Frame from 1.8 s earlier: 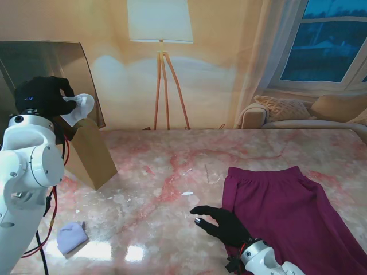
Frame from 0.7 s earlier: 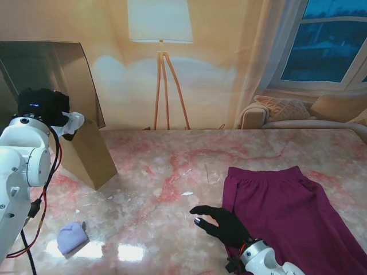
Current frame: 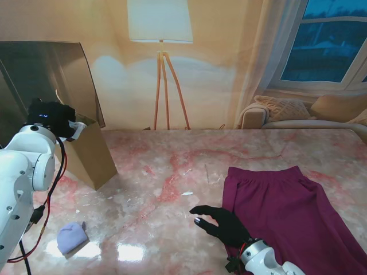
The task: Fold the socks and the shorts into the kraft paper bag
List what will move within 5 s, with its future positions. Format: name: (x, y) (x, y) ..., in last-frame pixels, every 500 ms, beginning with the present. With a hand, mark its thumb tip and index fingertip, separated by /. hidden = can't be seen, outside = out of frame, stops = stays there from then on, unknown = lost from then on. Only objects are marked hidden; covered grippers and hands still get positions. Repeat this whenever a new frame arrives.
lavender sock: (72, 237) (72, 237) (72, 237) (72, 237) (72, 237) (72, 237) (72, 237) (72, 237) (72, 238) (73, 236) (81, 231)
left hand: (75, 131)/(75, 121) (72, 124)/(72, 114) (76, 121)/(74, 111) (85, 120)/(83, 111) (115, 147)/(111, 132) (117, 185)/(114, 171) (92, 208)/(96, 192) (67, 231)/(77, 213) (63, 240)/(73, 222) (68, 235)/(73, 222) (75, 226)/(78, 217)

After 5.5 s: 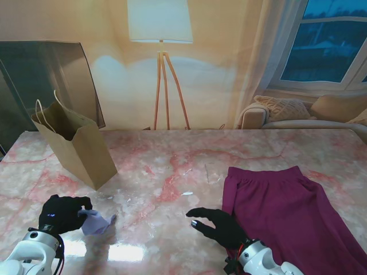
lavender sock: (95, 222) (120, 225) (131, 227) (126, 226) (122, 226) (118, 225) (114, 223) (113, 221) (114, 221) stops
left hand: (86, 215)/(89, 209) (105, 213)/(108, 206) (116, 219)/(118, 212) (110, 225)/(105, 216) (103, 221)/(99, 214) (96, 219)/(94, 213) (93, 214)/(89, 209) (95, 209)/(91, 205) (101, 210)/(96, 206) (108, 212)/(103, 207) (115, 214)/(109, 209)

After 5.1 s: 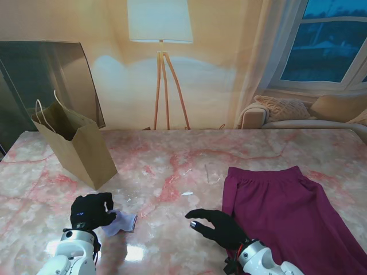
lavender sock: (117, 222) (120, 222) (122, 223) (122, 223) (122, 224) (120, 225) (119, 214) (110, 175) (90, 130) (75, 113) (71, 122)
left hand: (116, 215)/(110, 209) (129, 220)/(120, 214) (132, 218)/(120, 216) (125, 220)/(112, 212) (120, 221)/(109, 209) (119, 219)/(116, 211) (118, 209)/(112, 204) (108, 172)/(102, 166) (89, 126)/(82, 120) (74, 106)/(69, 100) (69, 118)/(65, 110)

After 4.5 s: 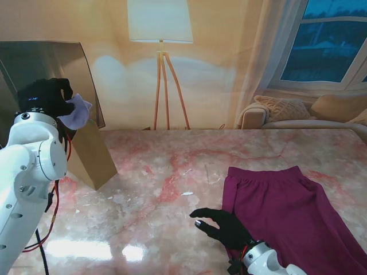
lavender sock: (75, 112) (71, 122) hidden hidden hidden hidden hidden hidden hidden hidden hidden
left hand: (74, 106)/(68, 99) (69, 119)/(65, 111) (70, 118)/(66, 110) (71, 118)/(67, 109) (74, 117)/(68, 108) (77, 113)/(68, 107) (93, 115)/(85, 107) (109, 133)/(102, 123) (122, 150)/(117, 139) (131, 168)/(128, 157) (139, 186)/(138, 176)
right hand: (195, 222)/(190, 215) (194, 223)/(189, 216) (194, 223)/(188, 216) (193, 223)/(188, 216) (193, 223)/(187, 216) (193, 223)/(187, 216) (193, 223)/(188, 216) (194, 222)/(189, 215) (196, 221)/(191, 213) (202, 215)/(198, 209) (208, 210)/(205, 204)

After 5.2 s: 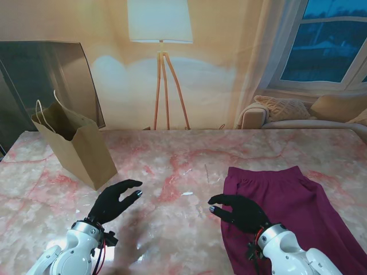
magenta shorts: (286, 228) (286, 228) (286, 228) (263, 218) (230, 213) (206, 218) (205, 219) (205, 219) (205, 219) (194, 217) (180, 216)
left hand: (142, 192)/(142, 183) (140, 194)/(142, 185) (139, 194)/(140, 186) (134, 192)/(135, 184) (130, 190)/(130, 182) (128, 187)/(128, 179) (137, 190)/(137, 184) (157, 198)/(158, 197) (163, 205)/(160, 202) (151, 203)/(147, 203) (138, 218)/(132, 217)
right hand: (210, 208)/(208, 202) (223, 194)/(225, 190) (218, 191)/(222, 189) (194, 188)/(195, 184) (166, 205)/(162, 200) (144, 233)/(135, 226) (156, 228)/(148, 219) (199, 221)/(198, 212) (217, 219)/(220, 215) (204, 201)/(206, 197) (185, 188)/(188, 184)

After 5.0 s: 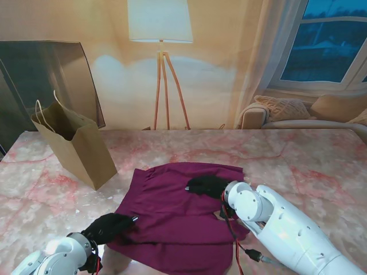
left hand: (138, 218)/(132, 217) (134, 197)/(130, 196) (145, 182)/(140, 182) (150, 181)/(144, 181) (147, 181)/(142, 181) (144, 184)/(138, 184) (140, 187)/(136, 185) (134, 179)/(138, 170) (136, 174)/(138, 160) (138, 175)/(137, 161) (138, 179)/(137, 167)
right hand: (185, 188)/(188, 184) (191, 193)/(190, 186) (197, 237)/(198, 233) (197, 247)/(201, 256) (205, 252)/(212, 264) (216, 253)/(226, 269) (222, 249)/(232, 263) (219, 211)/(221, 212) (216, 184)/(215, 173) (214, 176)/(214, 159) (214, 172)/(214, 153)

